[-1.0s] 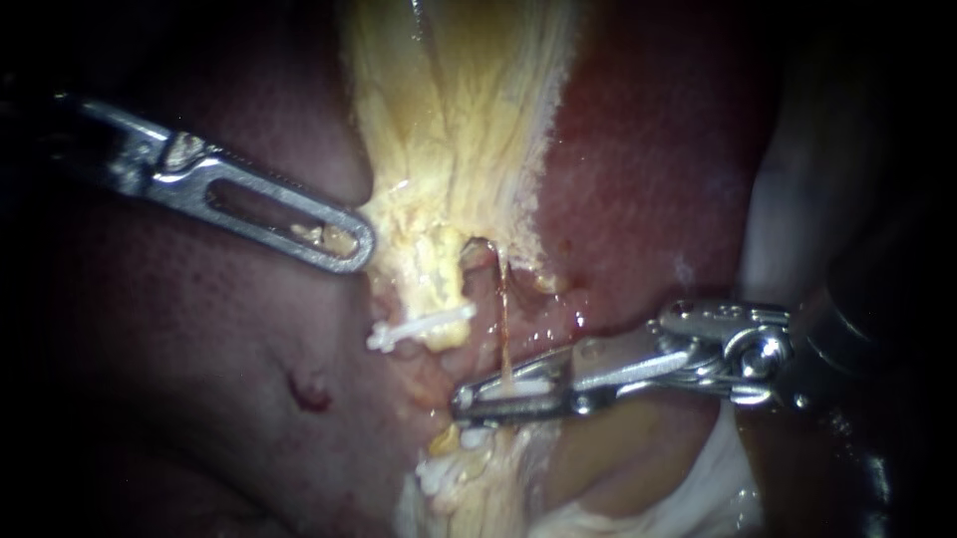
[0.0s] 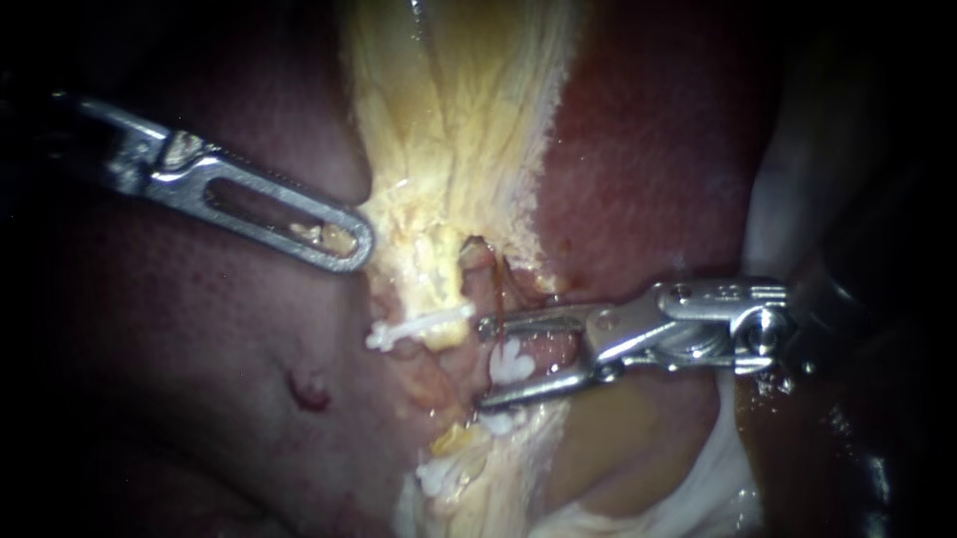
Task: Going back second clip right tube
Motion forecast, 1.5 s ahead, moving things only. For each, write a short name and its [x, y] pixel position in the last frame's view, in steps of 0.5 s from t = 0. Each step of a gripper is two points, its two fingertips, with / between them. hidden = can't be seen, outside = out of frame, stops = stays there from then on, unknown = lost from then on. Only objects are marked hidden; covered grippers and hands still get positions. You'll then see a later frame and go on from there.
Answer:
white surgical clip: [420, 326] [417, 326] [436, 328] [464, 330]
left gripper: [369, 245]/[366, 251] [365, 247]/[362, 253] [393, 253]/[389, 259] [432, 263]/[428, 269]
right gripper: [481, 326]/[480, 403] [556, 290]/[563, 378] [602, 258]/[612, 350] [604, 260]/[615, 353]

